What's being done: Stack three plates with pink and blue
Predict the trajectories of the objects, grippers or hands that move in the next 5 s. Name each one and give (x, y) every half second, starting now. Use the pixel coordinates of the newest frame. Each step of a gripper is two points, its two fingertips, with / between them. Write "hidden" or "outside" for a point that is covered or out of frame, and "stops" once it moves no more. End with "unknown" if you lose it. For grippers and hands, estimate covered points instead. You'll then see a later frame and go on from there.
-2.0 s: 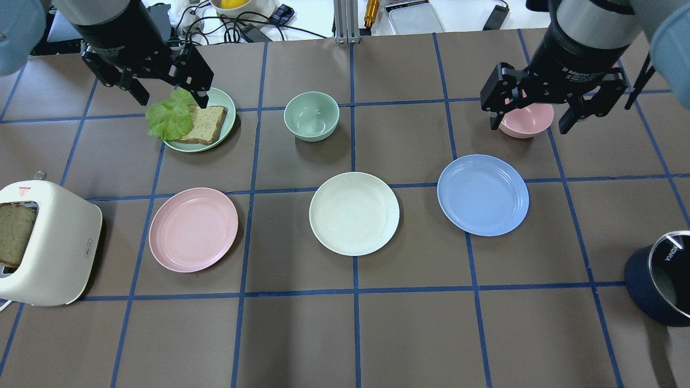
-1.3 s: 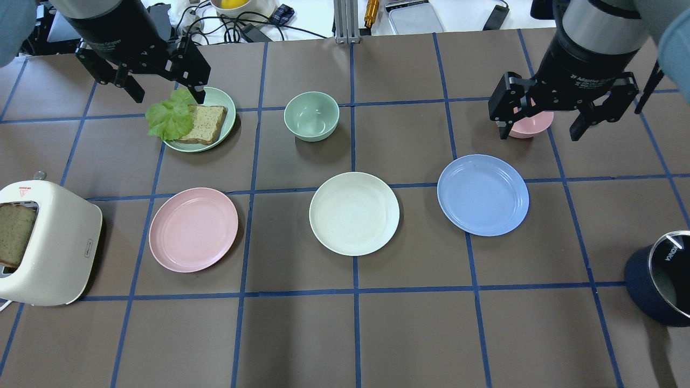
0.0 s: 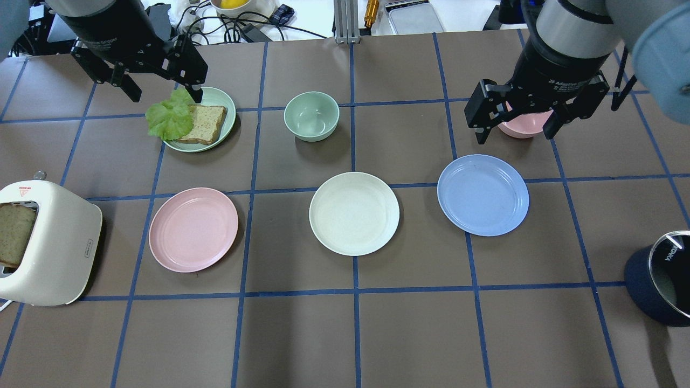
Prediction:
pink plate: (193, 230) (193, 230) (193, 230) (193, 230) (193, 230) (193, 230) (193, 230) (193, 230) (193, 230) (218, 215) (248, 201)
robot's left gripper: (141, 97)/(198, 98) (140, 100)/(197, 100) (140, 100)/(197, 101) (140, 102)/(197, 102) (161, 133)/(213, 134) (197, 199)/(240, 199) (217, 226)/(255, 227) (226, 234)/(244, 235) (234, 230)/(236, 231) (255, 209)/(257, 209) (292, 191)/(294, 191)
robot's right gripper: (482, 139)/(543, 135) (483, 133)/(544, 128) (485, 133)/(546, 127) (487, 130)/(548, 125) (487, 131)/(548, 125) (488, 130)/(550, 124) (491, 129)/(553, 123) (491, 128)/(553, 122) (492, 129)/(554, 123) (492, 131)/(554, 124) (497, 132)/(558, 125)

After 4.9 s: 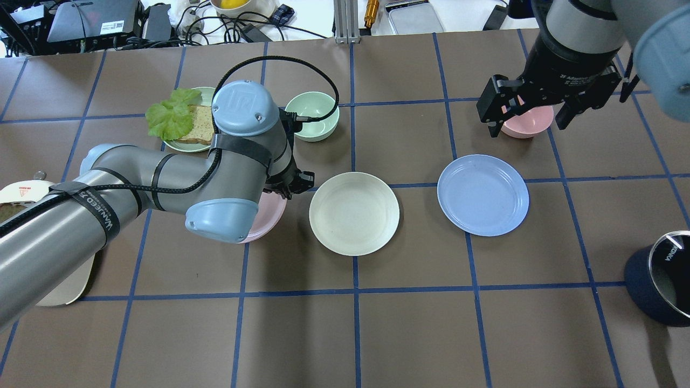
pink plate: (243, 202) (275, 198) (322, 199) (340, 206) (353, 211) stops
robot's left gripper: (286, 194)/(287, 194) (328, 182)/(330, 182) (366, 187)/(368, 187) (392, 198)/(394, 199) (393, 205)/(396, 205) (380, 185)/(411, 187) (315, 145)/(362, 142) (225, 127)/(275, 121) (183, 113)/(236, 104) (177, 116)/(231, 107) (172, 119)/(227, 111)
robot's right gripper: (494, 132)/(556, 125) (527, 129)/(584, 122) (553, 136)/(607, 129) (544, 157)/(592, 150) (540, 171)/(586, 165) (533, 177)/(576, 172) (521, 169)/(561, 166) (511, 172)/(549, 172) (507, 182)/(545, 181) (508, 187)/(543, 184) (513, 185)/(540, 183)

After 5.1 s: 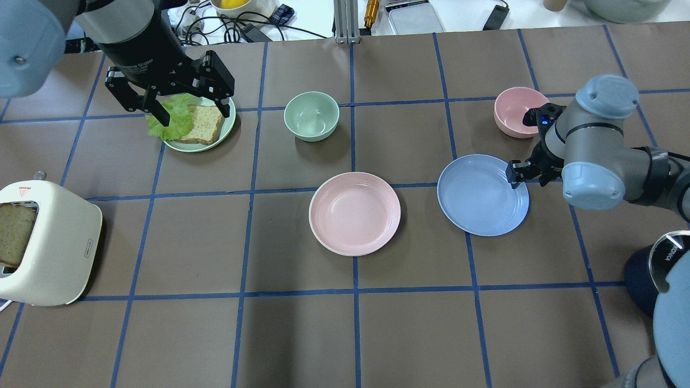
blue plate: (483, 195) (483, 195) (483, 195) (483, 194) (483, 189) (480, 184) (475, 175) (470, 166) (440, 154) (398, 157) (368, 169)
robot's left gripper: (171, 121)/(226, 113) (163, 129)/(220, 121) stops
robot's right gripper: (513, 185)/(540, 183) (515, 183)/(541, 182) (514, 187)/(537, 185) (519, 187)/(529, 187) (523, 186)/(526, 186) (520, 178)/(523, 178) (517, 171)/(519, 171) (513, 161)/(515, 161) (486, 151)/(488, 151) (442, 157)/(444, 157) (414, 168)/(416, 168)

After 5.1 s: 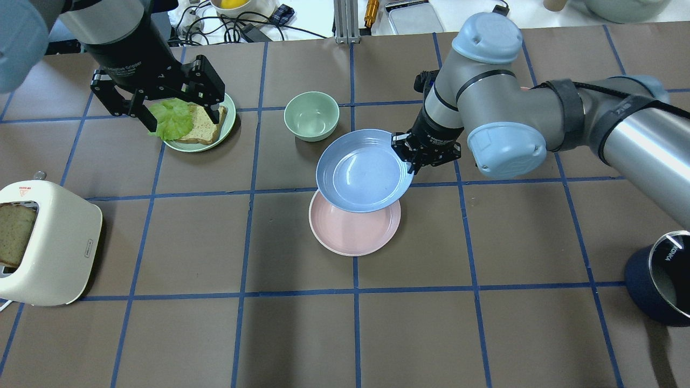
blue plate: (364, 170) (357, 185) (352, 197) (352, 204) (352, 210) stops
robot's right gripper: (412, 169)/(414, 170) (406, 187)/(408, 188) (396, 197)/(398, 198) (395, 207)/(397, 207) (395, 210)/(397, 211) (395, 211)/(397, 211) (394, 210)/(400, 211) (386, 199)/(414, 204) (389, 172)/(420, 176) (402, 141)/(434, 143) (433, 118)/(467, 118)

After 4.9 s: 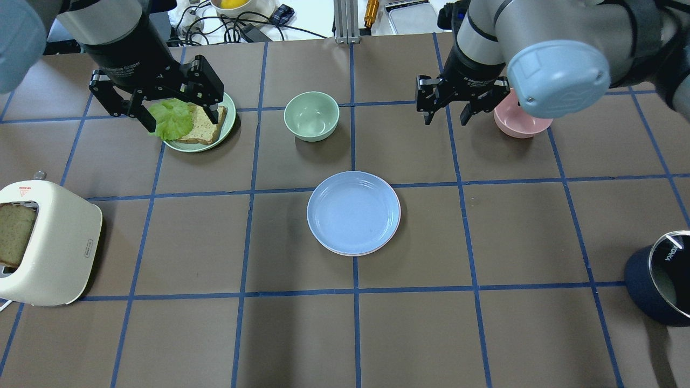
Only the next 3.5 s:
robot's left gripper: (157, 127)/(214, 119) (157, 128)/(214, 120) (156, 128)/(214, 120) (154, 127)/(212, 120) (150, 124)/(207, 120) (143, 119)/(200, 113) stops
robot's right gripper: (427, 121)/(460, 122) (461, 115)/(497, 113) (475, 122)/(515, 118) (471, 123)/(516, 119) (461, 120)/(517, 115) (461, 122)/(516, 115) (463, 124)/(519, 117) (465, 126)/(521, 119)

